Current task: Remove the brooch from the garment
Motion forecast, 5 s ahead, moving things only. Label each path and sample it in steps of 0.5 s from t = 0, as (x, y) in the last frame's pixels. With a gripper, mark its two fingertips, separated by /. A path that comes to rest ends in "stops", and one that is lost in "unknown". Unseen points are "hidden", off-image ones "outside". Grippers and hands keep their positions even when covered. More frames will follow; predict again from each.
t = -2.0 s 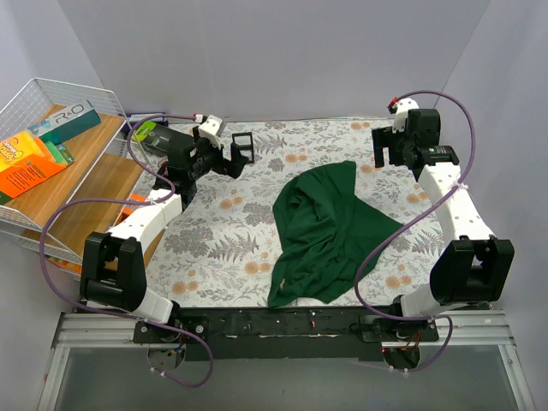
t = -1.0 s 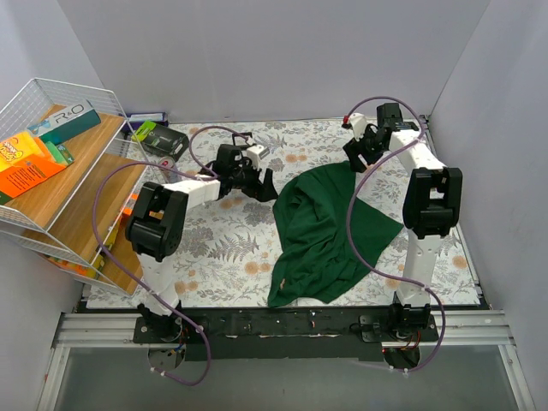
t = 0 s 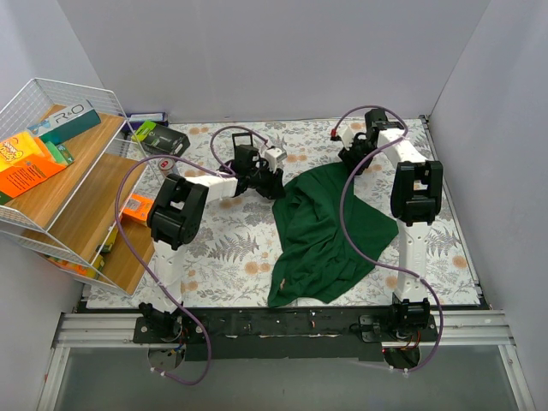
green T-shirt: (325, 233) (311, 214) (308, 176) (306, 133) (315, 87) (307, 144) (291, 202) (278, 242) stops
small metallic brooch: (283, 283) (286, 280) (291, 252) (294, 224) (344, 144) hidden hidden hidden hidden hidden hidden
robot's left gripper: (281, 192)/(286, 196) (259, 179)/(260, 180) (241, 132)/(242, 133) (238, 66)/(240, 67) (258, 24)/(259, 26) (234, 90)/(235, 93) (220, 201)/(221, 203) (221, 204)/(235, 222) (240, 191)/(255, 199) (242, 202)/(253, 209) (245, 209)/(252, 214)
robot's right gripper: (348, 175)/(352, 168) (338, 153)/(338, 153) (346, 89)/(346, 89) (374, 53)/(374, 53) outside (421, 34)/(421, 34) (326, 162)/(335, 150) (364, 235)/(371, 224) (364, 249)/(369, 235) (363, 251)/(367, 237) (364, 254)/(366, 240)

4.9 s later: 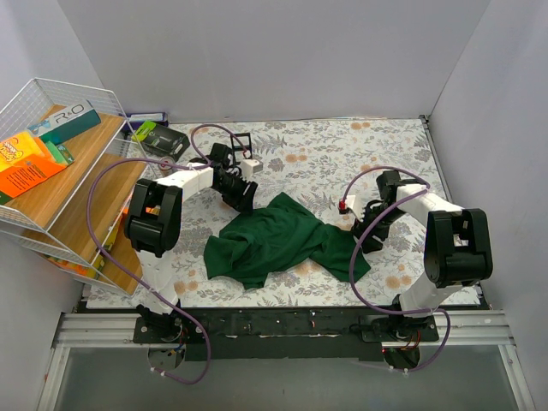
green T-shirt: (278, 242) (278, 242) (278, 238) (302, 160) (329, 126) (313, 178) (296, 223) (293, 231) (301, 197) (321, 171) (343, 188)
small metallic brooch: hidden hidden hidden hidden (405, 170) (412, 218) (378, 211) (371, 217) (371, 174) (398, 165) (433, 228)
robot's left gripper: (245, 208)/(252, 214) (247, 213)/(249, 215) (246, 200)/(247, 201) (223, 91)/(225, 92) (195, 72)/(198, 74) (179, 70)/(182, 72) (230, 135)/(231, 136) (238, 167)/(239, 168) (228, 138)/(229, 139) (192, 127)/(194, 129) (178, 131)/(180, 134)
robot's right gripper: (364, 253)/(367, 238) (363, 272)/(363, 258) (373, 226)/(373, 226) (423, 96)/(423, 96) (499, 54)/(499, 54) (497, 70)/(497, 70) (417, 133)/(417, 133) (394, 148)/(394, 148) (420, 109)/(420, 109) (524, 87)/(524, 87) outside

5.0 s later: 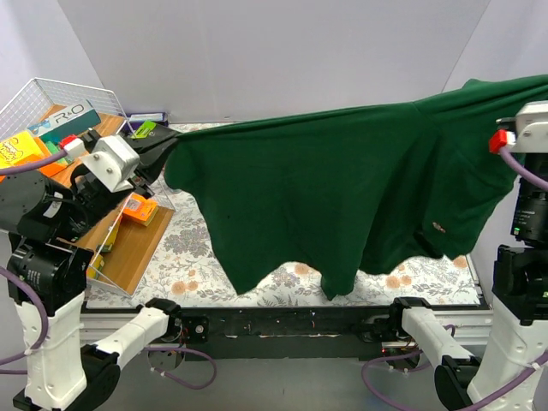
green T-shirt: (347, 184) (297, 239) (294, 235) stops
small metallic brooch: (438, 227) (364, 239) (361, 219) (368, 207) hidden (377, 206) hidden hidden hidden hidden hidden
robot's left gripper: (176, 129)/(178, 132) (216, 166)/(217, 167) (227, 162)/(228, 164) (233, 176)/(244, 185) (233, 228)/(239, 235) (227, 224)/(235, 233) (250, 205)/(258, 216) stops
robot's right gripper: outside (424, 157)/(424, 157) (391, 143)/(392, 143) (378, 160)/(388, 149) (372, 236)/(376, 230) (382, 225)/(390, 215) (391, 209)/(394, 195) (395, 211)/(395, 195) (395, 221)/(393, 204) (396, 220)/(394, 205) (396, 215)/(394, 201)

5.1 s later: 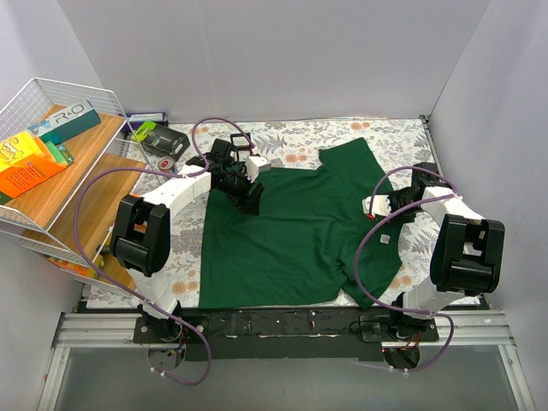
green T-shirt: (297, 233) (297, 233) (297, 233) (297, 233) (297, 233) (296, 232) (296, 232) (296, 232) (292, 235) (288, 238) (286, 240)
small metallic brooch: hidden hidden hidden hidden hidden (373, 200) hidden hidden hidden (363, 243) (349, 226)
robot's left gripper: (249, 202)/(259, 213) (249, 202)/(259, 213) (249, 202)/(259, 213) (250, 202)/(259, 213) (292, 189)/(301, 200) (350, 196)/(362, 207) (360, 206)/(377, 218) (364, 215)/(367, 217) (350, 222)/(350, 223) (342, 232)/(342, 234) (329, 213)/(329, 213)
robot's right gripper: (395, 217)/(393, 203) (396, 218)/(393, 204) (396, 217)/(393, 204) (395, 217)/(393, 210) (392, 193)/(392, 193) (383, 200)/(383, 200) (381, 195)/(381, 195) (380, 198)/(380, 198) (382, 205)/(382, 205) (379, 221)/(379, 221) (368, 222)/(368, 222)

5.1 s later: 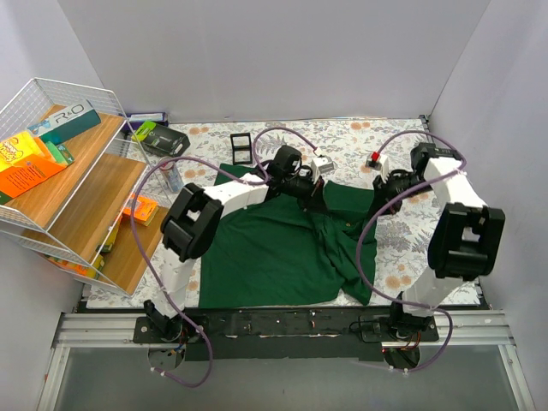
small metallic brooch: (348, 224) (342, 215) (343, 213) (343, 213) (343, 213) (343, 213) (343, 213) (343, 213) hidden hidden hidden
robot's left gripper: (328, 211)/(328, 212) (323, 201)/(324, 202) (315, 193)/(321, 197) (321, 188)/(329, 193) (330, 204)/(337, 205) (325, 210)/(333, 210) (326, 211)/(332, 210) (329, 215)/(330, 215) (325, 216)/(326, 215) stops
robot's right gripper: (367, 215)/(367, 215) (363, 200)/(363, 200) (365, 190)/(370, 187) (348, 198)/(350, 196) (350, 203)/(352, 202) (352, 216)/(353, 215) (350, 215)/(352, 214) (349, 211)/(351, 210) (340, 212)/(343, 210) (337, 212)/(340, 211) (336, 210)/(339, 209)

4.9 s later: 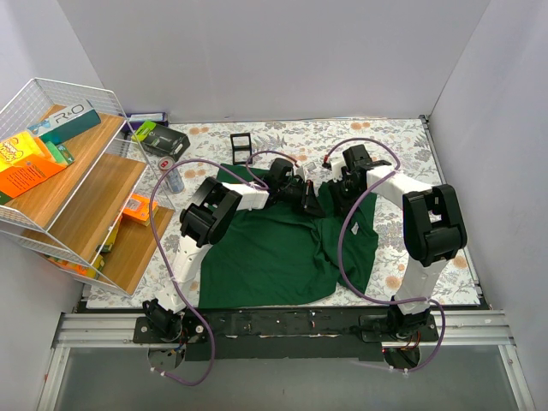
robot's right gripper: (336, 212)/(339, 211) (337, 209)/(340, 207) (339, 215)/(344, 213) (332, 225)/(339, 221) (333, 208)/(337, 205) (335, 216)/(339, 215) stops

